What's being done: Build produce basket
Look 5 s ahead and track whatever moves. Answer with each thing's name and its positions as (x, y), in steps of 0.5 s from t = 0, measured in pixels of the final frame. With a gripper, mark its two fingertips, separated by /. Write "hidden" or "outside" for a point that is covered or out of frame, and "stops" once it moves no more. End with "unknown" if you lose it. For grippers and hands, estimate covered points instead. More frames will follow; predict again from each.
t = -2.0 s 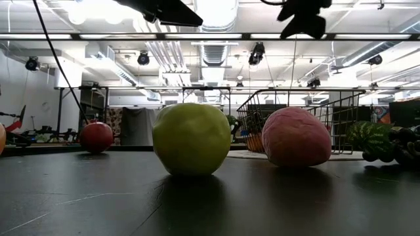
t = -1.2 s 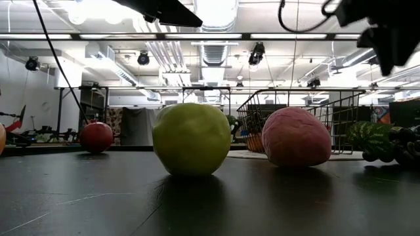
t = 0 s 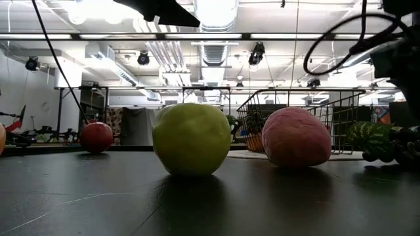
green chayote: hidden hidden hidden hidden (315, 15) (298, 47) (302, 84) (310, 107) (316, 125) (321, 140) (321, 140)
left gripper: (199, 22)/(197, 26) (200, 22)/(198, 26) (200, 22)/(198, 26) (201, 20)/(198, 24) (201, 17)/(199, 22) (200, 15)/(198, 20) (196, 13)/(194, 18) (194, 14)/(192, 18) (194, 16)/(192, 20) (193, 19)/(191, 23) (193, 20)/(191, 24)
right gripper: (419, 132)/(419, 125) outside outside outside (311, 3)/(322, 5) (300, 34)/(306, 36) (302, 73)/(301, 75) (303, 84)/(299, 84) (301, 87)/(298, 85) (300, 85)/(297, 82) (276, 34)/(277, 29)

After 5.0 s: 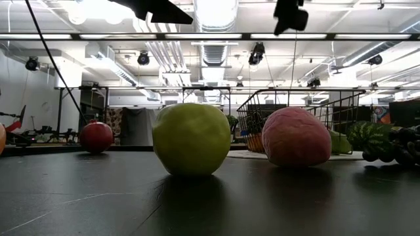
pink peach: (297, 137) (297, 137) (297, 137) (297, 137) (289, 138) (284, 127) (256, 28) (245, 20) (277, 64) (290, 95) (292, 119)
right gripper: (276, 34)/(277, 29) (283, 20)/(287, 18) (295, 75)/(307, 77) (299, 120)/(315, 120) (286, 131)/(303, 127) (285, 118)/(296, 114) (278, 8)/(268, 13) (247, 16)/(255, 20) (275, 58)/(291, 61) (282, 89)/(302, 91) (285, 104)/(306, 101)

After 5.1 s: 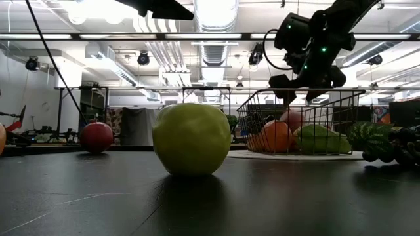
red pomegranate: (96, 137) (96, 137) (96, 137) (96, 137) (96, 137) (96, 137) (96, 137) (97, 137) (96, 137) (101, 132) (139, 102)
left gripper: (194, 15)/(192, 20) (194, 15)/(192, 20) (201, 30)/(195, 37) (196, 49)/(185, 56) (144, 93)/(143, 95) (110, 114)/(121, 114) (92, 119)/(106, 120) (91, 122)/(105, 123) (94, 122)/(102, 122) (101, 116)/(106, 116) (138, 85)/(143, 84)
right gripper: (285, 106)/(307, 102) (270, 83)/(290, 80) (259, 26)/(264, 36) (285, 26)/(280, 35) (296, 25)/(289, 34) (301, 26)/(293, 35) (302, 27)/(293, 36) (303, 29)/(293, 38) (303, 29)/(294, 39) (303, 30)/(294, 39) (303, 29)/(296, 37)

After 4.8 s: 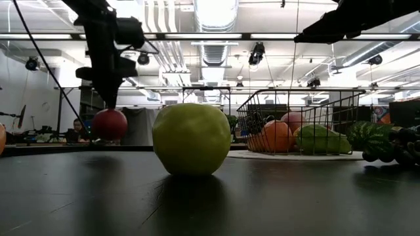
red pomegranate: (109, 125) (185, 69) (247, 47) (280, 83) (282, 124) stops
dark grape bunch with green leaf: (391, 144) (391, 144) (391, 144) (391, 144) (391, 144) (391, 144) (391, 144) (391, 144) (391, 144) (393, 141) (386, 100)
left gripper: (109, 108)/(114, 108) (183, 50)/(187, 48) (245, 26)/(249, 24) (280, 54)/(284, 51) (280, 53)/(283, 50) (279, 25)/(283, 21) (262, 13)/(266, 9) (234, 5)/(239, 1) (232, 10)/(236, 6) (232, 12)/(236, 7) (232, 15)/(235, 9)
right gripper: (303, 30)/(294, 39) (304, 27)/(299, 32) (311, 18)/(311, 21) (327, 3)/(330, 6) (329, 0)/(332, 2) (325, 4)/(328, 6) (344, 39)/(339, 35) (396, 123)/(398, 105) (404, 152)/(399, 141) (403, 146)/(399, 138) (388, 97)/(383, 92)

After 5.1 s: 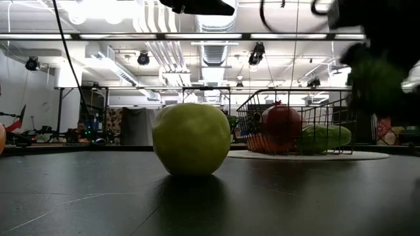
dark grape bunch with green leaf: (385, 90) (329, 3) (256, 1) (270, 58) (278, 95) (283, 119) (285, 123) stops
right gripper: (385, 85)/(379, 80) outside outside (263, 46)/(269, 47) (275, 86)/(281, 86) (280, 111)/(288, 111) (276, 113)/(293, 113) (272, 88)/(295, 88) (276, 29)/(293, 28) outside outside

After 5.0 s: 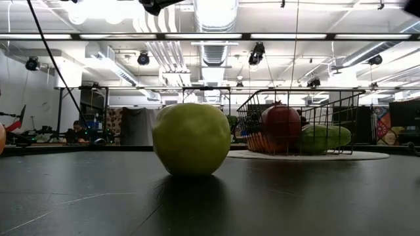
red chili pepper: hidden hidden hidden hidden hidden hidden (289, 9) (283, 29) (273, 61) (262, 94) (261, 113)

